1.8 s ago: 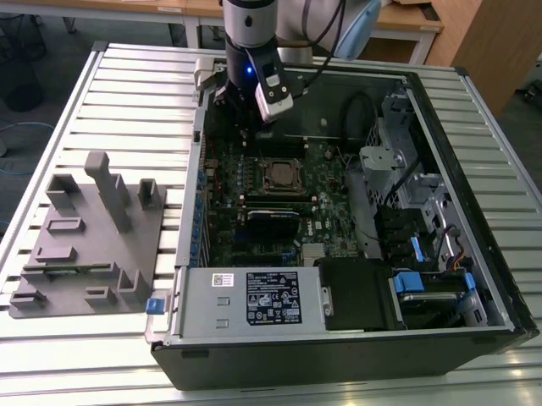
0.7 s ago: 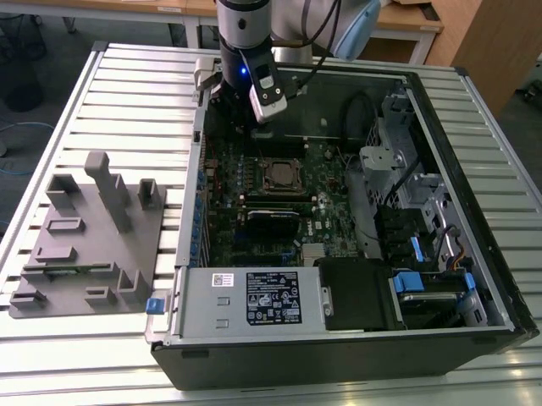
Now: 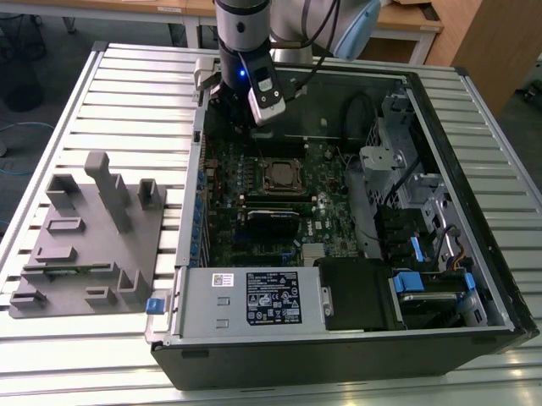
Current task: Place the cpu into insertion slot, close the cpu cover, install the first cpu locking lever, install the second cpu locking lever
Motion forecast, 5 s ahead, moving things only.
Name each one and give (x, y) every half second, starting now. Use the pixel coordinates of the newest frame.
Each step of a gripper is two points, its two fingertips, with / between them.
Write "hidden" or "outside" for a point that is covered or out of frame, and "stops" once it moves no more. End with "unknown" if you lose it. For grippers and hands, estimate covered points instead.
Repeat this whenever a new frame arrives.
black robot gripper: (245, 142)/(248, 142) (244, 141)/(248, 141) (244, 139)/(247, 139) (244, 137)/(247, 137) (244, 135)/(247, 135) (244, 134)/(247, 134) (246, 134)/(250, 134) (251, 134)/(254, 134) (254, 134)/(258, 134) stops

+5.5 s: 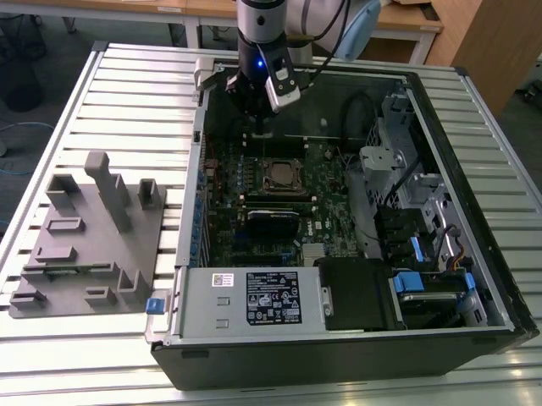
metal CPU locking lever: (263, 146) (273, 149) (278, 150) stops
black robot gripper: (257, 134)/(261, 134) (261, 134)/(265, 134) (263, 134)/(266, 134) (263, 134)/(266, 134) (264, 135)/(268, 135) (266, 135)/(270, 135) stops

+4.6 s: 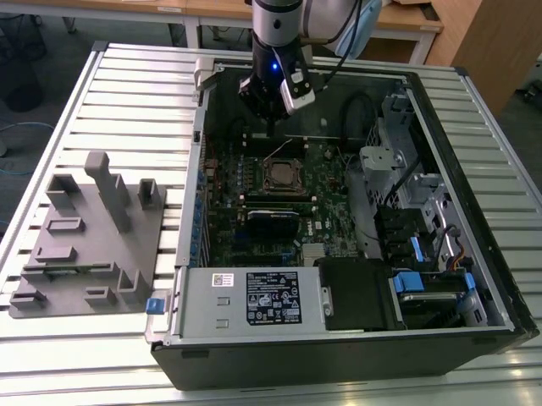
black robot gripper: (268, 136)/(272, 136) (269, 137)/(273, 137) (271, 138)/(275, 138) (273, 138)/(276, 138) (274, 139)/(278, 139) (275, 140)/(279, 140) (276, 141)/(279, 141) (277, 142)/(280, 142) stops

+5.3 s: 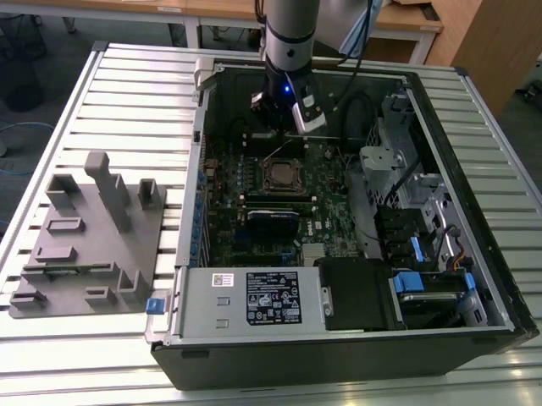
black robot gripper: (279, 145)/(282, 145) (279, 146)/(282, 146) (279, 147)/(282, 147) (280, 148)/(283, 148) (280, 149)/(284, 149) (281, 150)/(284, 150) (282, 152)/(285, 152) (283, 154)/(286, 154) stops

